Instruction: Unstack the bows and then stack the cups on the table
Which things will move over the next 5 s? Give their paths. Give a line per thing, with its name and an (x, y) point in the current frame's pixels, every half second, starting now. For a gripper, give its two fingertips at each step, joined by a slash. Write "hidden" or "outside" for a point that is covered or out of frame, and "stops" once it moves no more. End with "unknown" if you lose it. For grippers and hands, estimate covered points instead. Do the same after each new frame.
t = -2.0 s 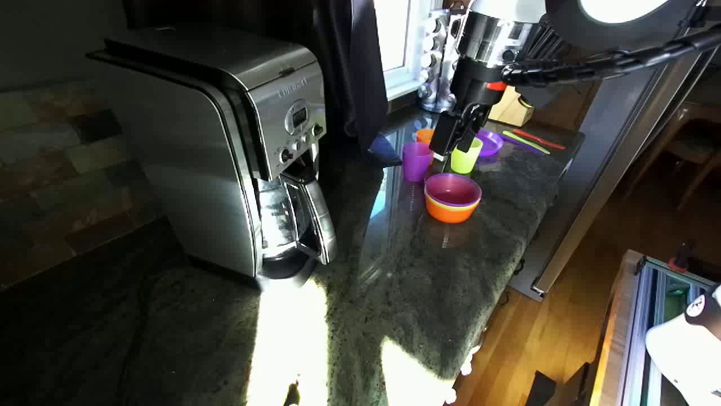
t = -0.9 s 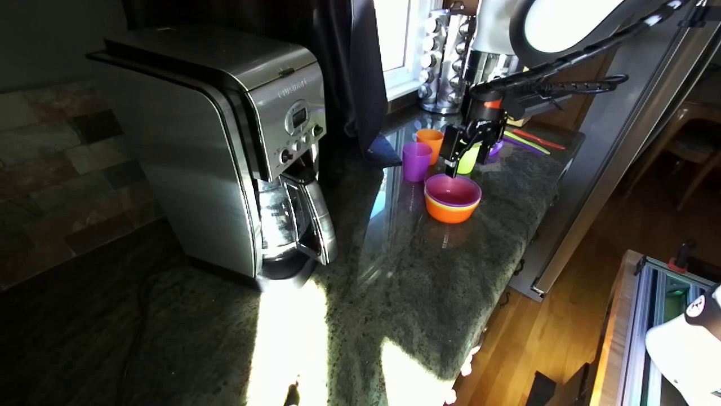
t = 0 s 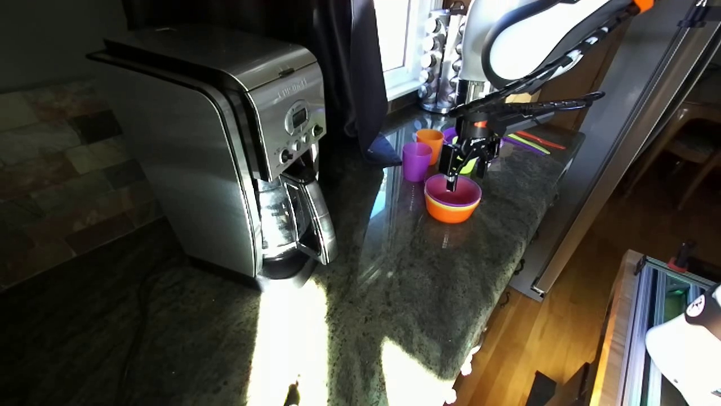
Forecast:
gripper: (479, 177)/(452, 189) (478, 180)/(451, 192) (475, 184)/(455, 193) (473, 185)/(456, 192) (469, 183)/(456, 189) (466, 183)/(457, 187) stops

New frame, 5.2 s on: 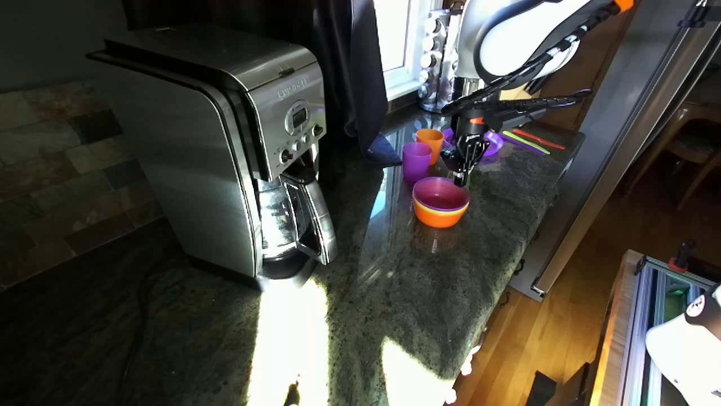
purple bowl: (440, 198) (439, 198) (434, 195) (434, 191) (440, 180) (476, 174) (507, 177) (515, 181) (508, 186) (500, 191) (498, 193)
gripper: (460, 184)/(459, 185) (459, 184)/(458, 185) (453, 179)/(452, 179) (453, 177)/(453, 177) (460, 165)/(459, 165) (494, 157)/(493, 157) (530, 162)/(529, 162) (535, 167)/(534, 167) (518, 172)/(517, 172) (509, 174)/(501, 176) (503, 152)/(482, 156)

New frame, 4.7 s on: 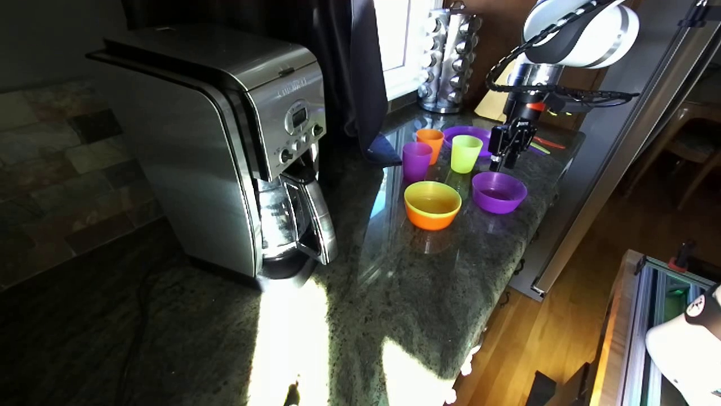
green bowl: (433, 204) (433, 204) (433, 204) (433, 204) (433, 204) (433, 204) (433, 204) (432, 203) (432, 196) (427, 187) (415, 172)
gripper: (508, 169)/(495, 172) (497, 152)/(474, 157) (486, 172)/(460, 177) (481, 181)/(454, 186) (470, 186)/(451, 190) (465, 189)/(448, 193) (457, 192)/(452, 193) (455, 192)/(454, 192) (452, 188)/(451, 188) (455, 176)/(454, 176) (453, 154)/(453, 154)

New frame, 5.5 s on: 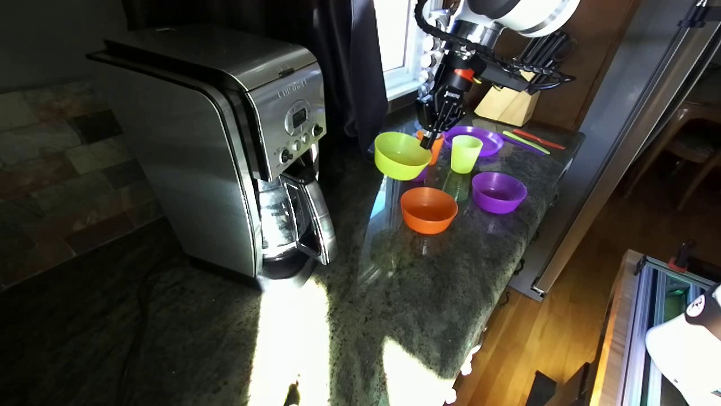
green bowl: (402, 156) (382, 166) (374, 174) (371, 184) stops
gripper: (426, 148)/(425, 148) (403, 160)/(403, 160) (398, 167)/(397, 167) (398, 174)/(396, 174) (404, 167)/(383, 167) (414, 139)/(379, 135) (438, 121)/(401, 112) (463, 124)/(426, 115) (471, 134)/(435, 128) (464, 143)/(430, 138) (456, 151)/(423, 147)

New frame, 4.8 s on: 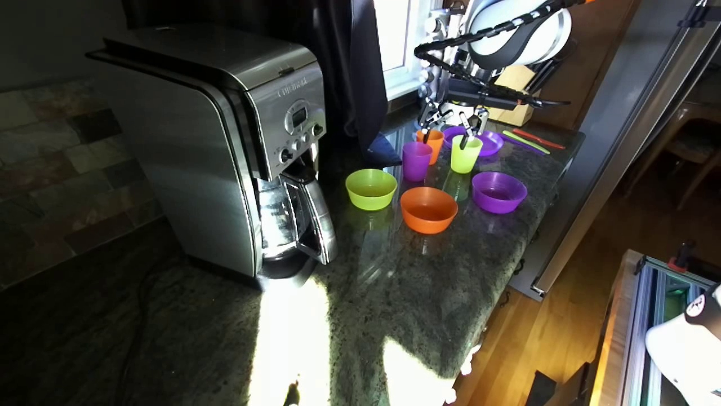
purple cup: (416, 161) (416, 161) (415, 158) (417, 140) (427, 116) (437, 108) (438, 115) (437, 116) (432, 125) (426, 133) (421, 142)
gripper: (460, 148)/(426, 143) (447, 156)/(421, 154) (433, 159)/(426, 158) (432, 138)/(430, 138) (447, 107)/(445, 106) (456, 106)/(454, 106) (457, 114)/(455, 113) (456, 114)/(454, 113) (456, 120)/(454, 119) (450, 131)/(448, 130) (436, 142)/(435, 141)

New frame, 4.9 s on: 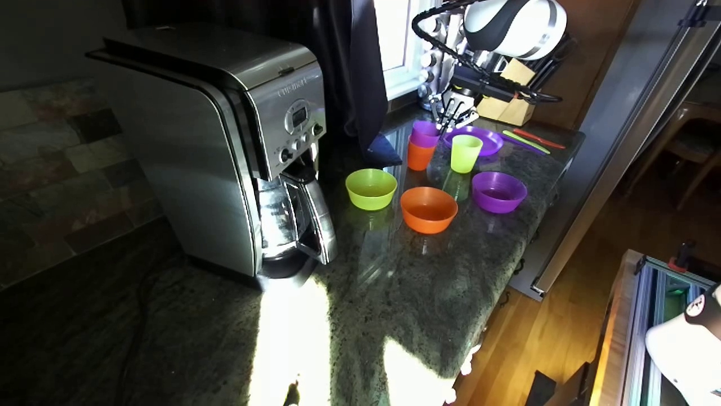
green cup: (464, 155) (464, 155) (464, 155) (464, 155) (464, 155) (464, 155) (464, 155) (464, 155) (467, 155) (461, 138) (454, 119)
gripper: (439, 139)/(438, 139) (438, 144)/(428, 142) (457, 127)/(430, 120) (493, 121)/(466, 118) (516, 127)/(491, 129) (513, 131)/(486, 134) (504, 141)/(477, 143) (497, 147)/(472, 149) (487, 151)/(477, 151) (481, 146)/(480, 146) (472, 121)/(471, 121)

